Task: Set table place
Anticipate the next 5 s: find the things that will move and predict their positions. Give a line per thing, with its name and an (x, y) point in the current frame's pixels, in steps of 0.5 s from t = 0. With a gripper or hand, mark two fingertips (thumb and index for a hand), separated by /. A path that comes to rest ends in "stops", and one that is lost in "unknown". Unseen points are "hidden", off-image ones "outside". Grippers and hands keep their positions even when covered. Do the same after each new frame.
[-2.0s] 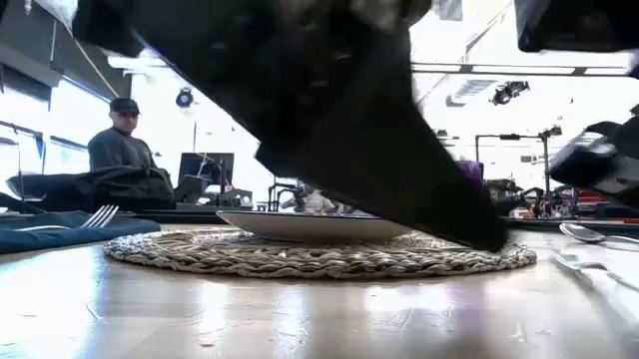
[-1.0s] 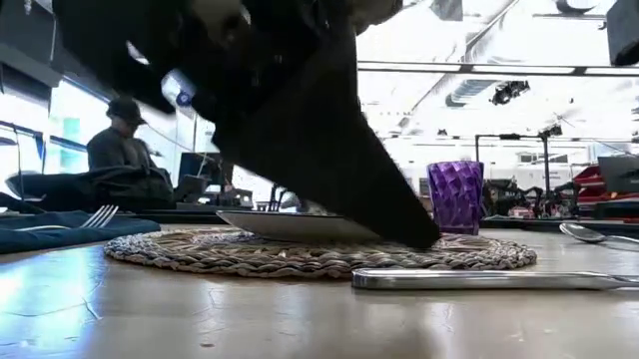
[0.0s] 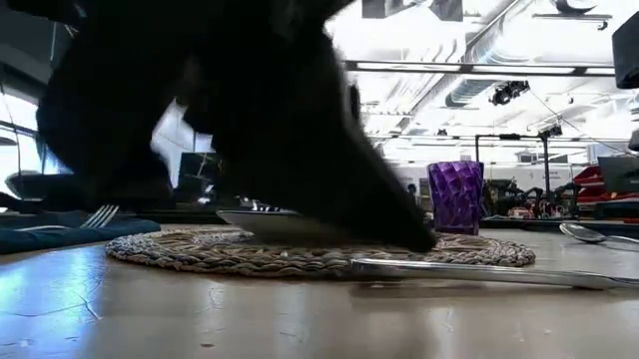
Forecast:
silver table knife: (539, 277) (542, 284) (548, 291) (556, 295) (559, 296) (560, 296) (584, 291) (604, 256) (608, 224) (609, 207) (604, 281)
round woven placemat: (319, 250) (323, 251) (324, 251) (324, 251) (324, 251) (324, 251) (326, 253) (330, 255) (332, 257) (332, 257) (338, 252)
white plate with dark rim: (323, 225) hidden hidden hidden hidden hidden hidden (329, 227) (329, 227) (329, 227) (336, 225)
left gripper: (424, 246)/(430, 236) (462, 292)/(439, 271) (512, 326)/(454, 295) (532, 327)/(463, 302) (500, 312)/(456, 306) (502, 308)/(460, 309) (557, 297)/(502, 302) (621, 244)/(559, 270) (637, 201)/(585, 246) (637, 179)/(595, 235) (637, 302)/(589, 288)

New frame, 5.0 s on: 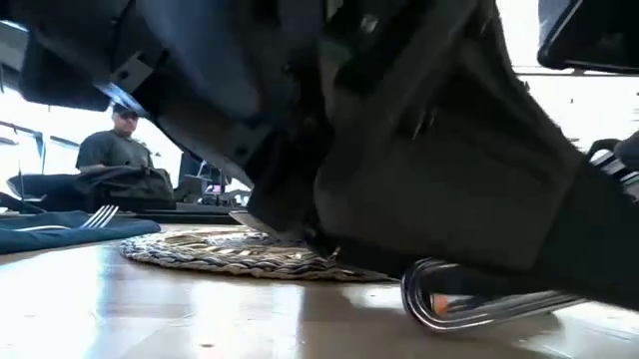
silver table knife: (604, 281) (599, 265) (599, 265) (540, 170) (470, 69) (419, 3) hidden hidden hidden (584, 55) (588, 135)
left gripper: (637, 302)/(589, 288) (616, 322)/(566, 312) (612, 324)/(564, 313) (510, 208)/(484, 220) (440, 83)/(428, 100) (414, 0)/(405, 1) (393, 0)/(386, 0) (389, 0)/(383, 0) (384, 0)/(379, 0) (331, 0)/(352, 9) (316, 0)/(336, 27)
right gripper: (637, 264)/(637, 259) (637, 264)/(637, 259) (634, 219)/(637, 214) outside outside outside outside outside outside (584, 76)/(599, 68) (628, 143)/(631, 136)
hand on the left: outside outside outside outside (144, 164)/(149, 168) (142, 164)/(147, 168) outside outside (222, 193)/(225, 201) (229, 188)/(233, 192) (273, 200)/(278, 206)

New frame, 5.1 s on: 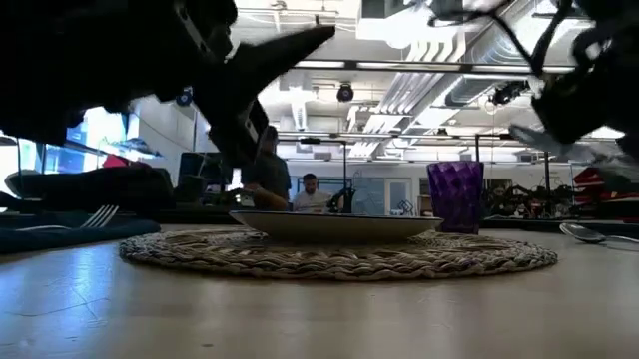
silver table knife: (589, 155) (578, 181) (569, 204) (580, 230) (591, 237) (590, 242) (589, 245) (590, 245) (590, 245) (590, 245) (596, 246)
round woven placemat: (338, 252) (338, 252) (341, 252) (356, 252) (359, 252) (359, 252) (359, 252) (359, 252) (359, 252) (359, 252) (350, 251)
white plate with dark rim: (336, 225) (336, 225) (339, 225) (351, 225) (353, 225) (353, 225) (353, 225) (353, 225) (353, 225) (353, 225) (346, 225)
left gripper: (315, 0)/(333, 31) (288, 71)/(305, 103) (274, 129)/(287, 161) (287, 135)/(292, 164) (273, 143)/(285, 175) (263, 135)/(277, 169) (256, 131)/(271, 166) (255, 131)/(270, 166) (252, 141)/(270, 174) (246, 161)/(270, 192) (238, 172)/(265, 199)
right gripper: (637, 160)/(637, 154) (605, 192)/(612, 185) (574, 220)/(588, 213) (594, 246)/(604, 240) (590, 248)/(603, 245) (581, 246)/(605, 243) (578, 236)/(607, 237) (591, 224)/(613, 227) (589, 230)/(602, 227) (549, 235)/(559, 235) (548, 243)/(558, 242)
hand on the left: (284, 203)/(289, 209) (295, 199)/(299, 206) (309, 196)/(312, 202) (310, 196)/(313, 202) outside outside outside outside outside outside outside
hand on the right: outside outside (313, 195)/(310, 202) (322, 200)/(321, 207) (339, 213)/(343, 219) (319, 209)/(323, 216) (304, 207)/(309, 214) (300, 207)/(304, 214) stops

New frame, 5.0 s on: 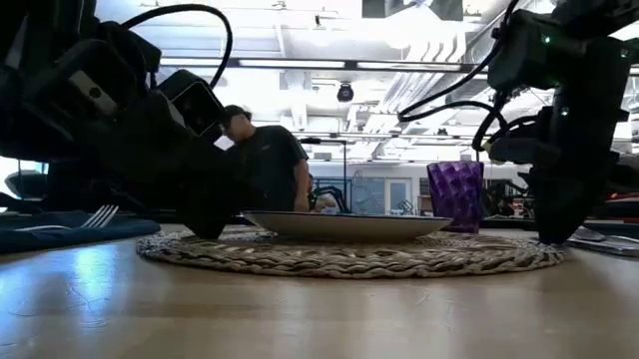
left gripper: (238, 172)/(265, 199) (238, 172)/(265, 199) (238, 172)/(265, 199) (238, 172)/(265, 199) (238, 172)/(265, 199) (238, 172)/(265, 199) (234, 161)/(261, 189) (213, 104)/(238, 135) (185, 52)/(203, 81) (185, 55)/(197, 74) (185, 57)/(190, 68)
right gripper: (548, 243)/(558, 242) (580, 243)/(590, 242) (575, 241)/(586, 241) (570, 239)/(581, 239) (580, 234)/(591, 233) (593, 236)/(603, 234) (583, 225)/(592, 223) (507, 146)/(513, 146) (461, 61)/(467, 66) (481, 39)/(485, 45) (501, 17)/(502, 24)
hand on the left: outside outside outside outside outside outside outside (304, 189)/(305, 198) (337, 199)/(341, 207) (321, 208)/(322, 215) (306, 216)/(302, 222)
hand on the right: (297, 207)/(301, 214) (299, 207)/(303, 214) (298, 207)/(302, 214) (297, 207)/(301, 214) (296, 207)/(300, 214) (297, 209)/(301, 216) (311, 210)/(315, 217) (338, 211)/(339, 217) (351, 199)/(349, 205) (375, 205)/(376, 211) (399, 210)/(403, 217)

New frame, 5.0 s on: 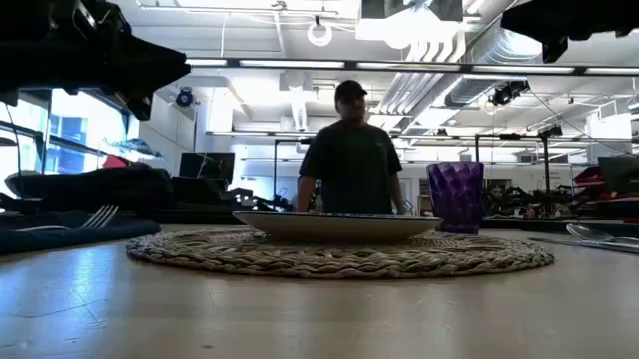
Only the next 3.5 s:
left gripper: (185, 57)/(190, 68) (165, 52)/(167, 59) (152, 58)/(152, 62) (149, 70)/(149, 75) stops
right gripper: (501, 17)/(502, 24) (503, 36)/(503, 43) (507, 57)/(507, 63) (511, 73)/(512, 79) (509, 77)/(510, 83) stops
hand on the left: (306, 216)/(302, 222) (335, 214)/(331, 221) (356, 212)/(351, 219) (359, 211)/(355, 219) outside outside outside outside
hand on the right: (399, 210)/(403, 217) outside outside outside outside (515, 213)/(525, 219) (536, 214)/(543, 223) (560, 218)/(567, 228)

